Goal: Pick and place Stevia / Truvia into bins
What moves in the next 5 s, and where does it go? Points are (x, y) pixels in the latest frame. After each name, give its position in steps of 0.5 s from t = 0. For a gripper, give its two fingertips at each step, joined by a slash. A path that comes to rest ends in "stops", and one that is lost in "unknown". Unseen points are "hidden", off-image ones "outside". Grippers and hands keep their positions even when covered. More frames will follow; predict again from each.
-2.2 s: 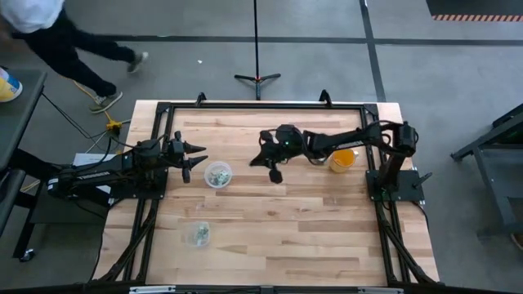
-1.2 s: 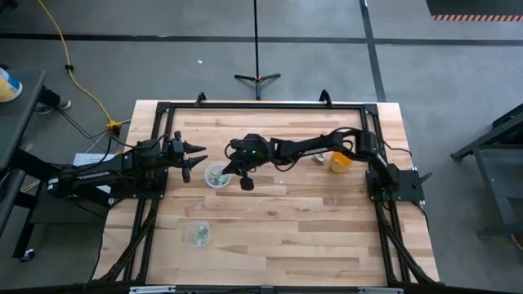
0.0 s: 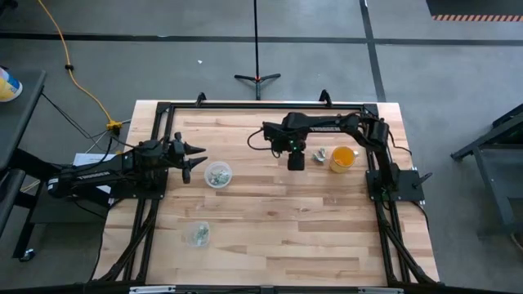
green and white sweetener packet: (319, 158) hidden hidden hidden hidden hidden hidden hidden hidden (217, 173) (218, 174)
robot's right gripper: (300, 157)/(300, 150) (310, 156)/(310, 150) (313, 161)/(313, 153) (313, 161)/(313, 153) (313, 162)/(314, 156) (316, 163)/(316, 157) (313, 158)/(313, 156) (273, 162)/(273, 162) (236, 169)/(236, 169) (222, 174)/(222, 173) (226, 171)/(224, 160)

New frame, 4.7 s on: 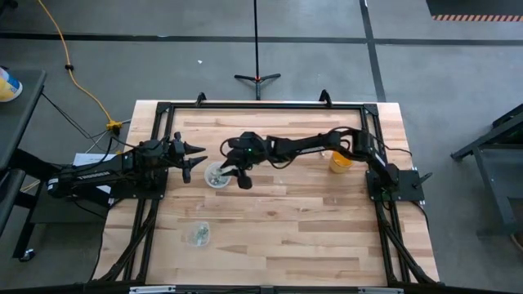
green and white sweetener packet: (322, 152) (322, 152) (322, 152) (322, 152) (322, 152) hidden hidden hidden (268, 152) (249, 160) (230, 169)
robot's right gripper: (221, 175)/(220, 169) (233, 172)/(231, 161) (259, 154)/(259, 146) (309, 136)/(313, 131) (318, 149)/(324, 140) (320, 155)/(326, 146) (320, 154)/(326, 147) (318, 151)/(320, 148) (271, 150)/(271, 150) (234, 167)/(234, 167) (224, 171)/(224, 168)

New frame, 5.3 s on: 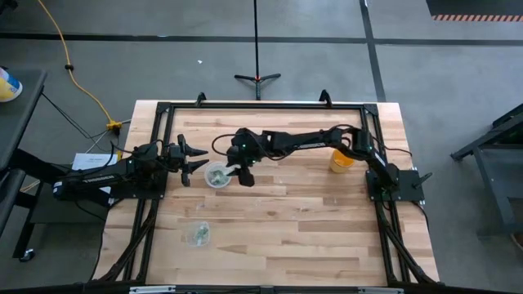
robot's left gripper: (208, 152)/(209, 161) (208, 152)/(209, 161) (208, 152)/(209, 161) (208, 152)/(209, 161) (208, 154)/(208, 163) (208, 154)/(209, 161) (208, 169)/(207, 171) (208, 163)/(208, 168) stops
robot's right gripper: (227, 174)/(226, 166) (272, 156)/(272, 153) (320, 159)/(320, 159) (328, 161)/(328, 161) stops

